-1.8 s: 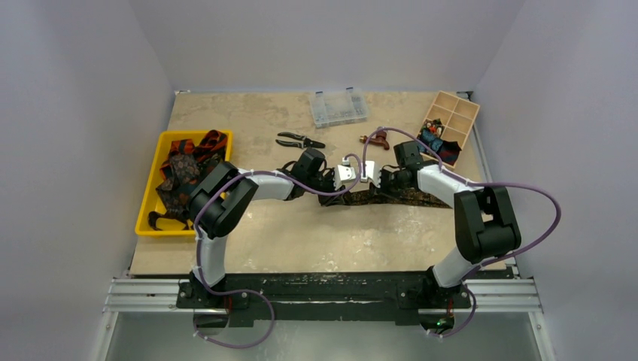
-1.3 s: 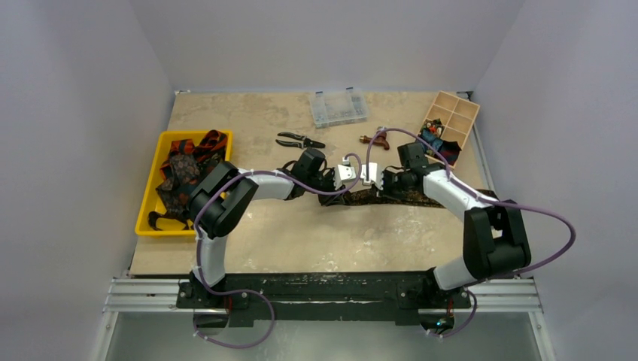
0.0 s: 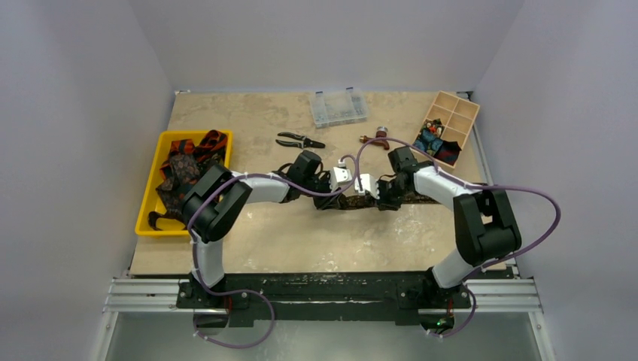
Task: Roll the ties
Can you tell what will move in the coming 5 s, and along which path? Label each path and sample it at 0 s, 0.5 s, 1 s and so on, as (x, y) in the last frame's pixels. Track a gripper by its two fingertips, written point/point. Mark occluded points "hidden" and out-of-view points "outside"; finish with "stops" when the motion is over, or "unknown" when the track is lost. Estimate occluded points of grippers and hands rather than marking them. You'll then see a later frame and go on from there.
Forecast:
robot's right gripper: (379, 209)/(379, 204) (413, 196)/(417, 186) (422, 204)/(426, 196) (418, 198)/(428, 182) (395, 158)/(405, 157) (346, 193)/(351, 195) (338, 197)/(344, 200) (340, 199)/(343, 200) (346, 203)/(346, 203) stops

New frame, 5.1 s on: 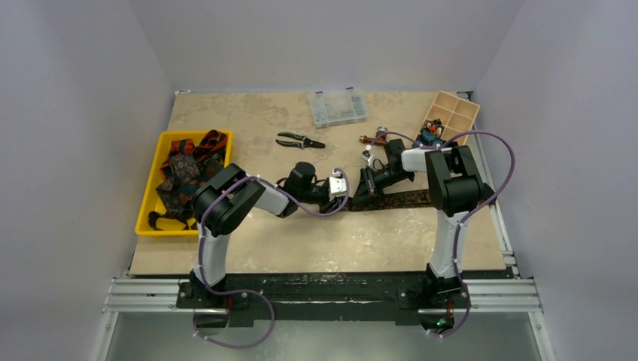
robot's left gripper: (348, 203)/(348, 209) (344, 202)/(345, 208) (344, 203)/(345, 209) (344, 203)/(345, 209) (343, 200)/(344, 215) (351, 198)/(353, 212) (351, 203)/(352, 208) (348, 203)/(349, 208) (347, 199)/(349, 213) (351, 198)/(353, 216) (360, 200)/(362, 212)
robot's right gripper: (352, 206)/(352, 206) (356, 202)/(361, 203) (349, 202)/(353, 205) (350, 201)/(350, 202) (358, 205)/(358, 205) (358, 205)/(358, 205) (357, 203)/(361, 205) (354, 198)/(359, 201) (361, 204)/(361, 204) (365, 205)/(365, 205) (361, 209)/(361, 209)

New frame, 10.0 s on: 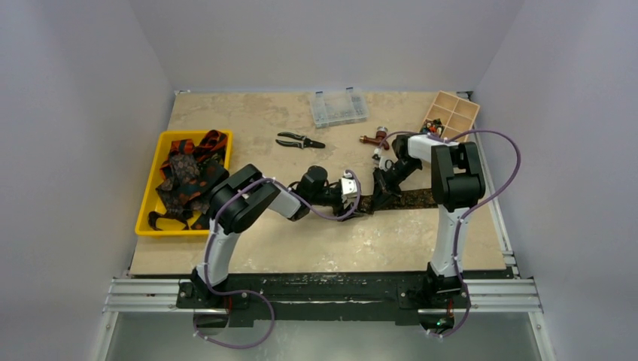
robot's left gripper: (361, 199)/(363, 216) (358, 203)/(360, 221) (364, 212)/(364, 218) (355, 203)/(355, 209) (352, 202)/(353, 208) (344, 201)/(346, 207) (344, 202)/(346, 208) (345, 202)/(347, 208) (346, 202)/(348, 208) (346, 200)/(348, 213) (351, 199)/(353, 206)
robot's right gripper: (372, 210)/(372, 210) (369, 216)/(369, 216) (368, 217)/(368, 217) (369, 198)/(371, 199) (371, 194)/(373, 194) (370, 199)/(372, 199) (368, 194)/(374, 195) (351, 196)/(357, 199) (349, 200)/(350, 200) stops

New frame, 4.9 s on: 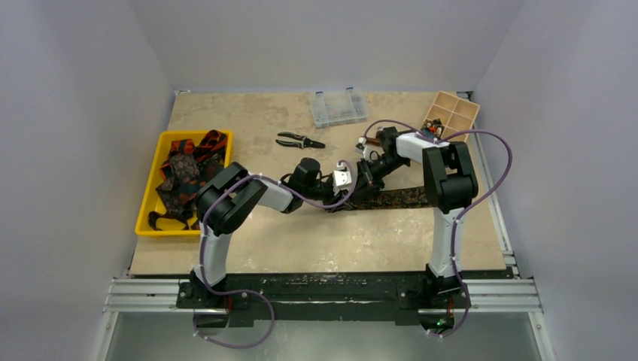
dark patterned tie: (400, 197) (400, 197) (400, 196) (399, 194) (399, 191) (398, 189) (397, 188) (395, 188) (391, 189) (387, 195) (386, 197)
robot's left gripper: (351, 199)/(352, 207) (351, 199)/(353, 206) (351, 199)/(354, 208) (350, 198)/(353, 213) (353, 195)/(356, 211) (345, 199)/(350, 222) (358, 199)/(360, 210) (356, 202)/(357, 210) (350, 203)/(351, 211) (346, 197)/(349, 204) (341, 202)/(344, 210)
robot's right gripper: (354, 201)/(354, 201) (353, 197)/(361, 200) (354, 200)/(354, 200) (358, 201)/(358, 201) (359, 202)/(359, 202) (359, 204)/(359, 204) (359, 205)/(359, 205) (358, 204)/(359, 204) (371, 192)/(373, 192) stops

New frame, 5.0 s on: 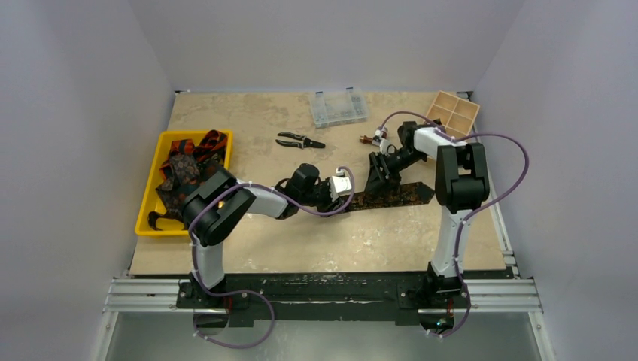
robot's right gripper: (365, 192)/(373, 193) (348, 195)/(353, 197) (347, 202)/(347, 202) (351, 204)/(351, 204) (353, 205)/(353, 205) (354, 205)/(354, 205) (356, 209)/(356, 209) (355, 209)/(355, 209) (364, 195)/(366, 195) (369, 199)/(371, 199) (369, 201)/(370, 201)

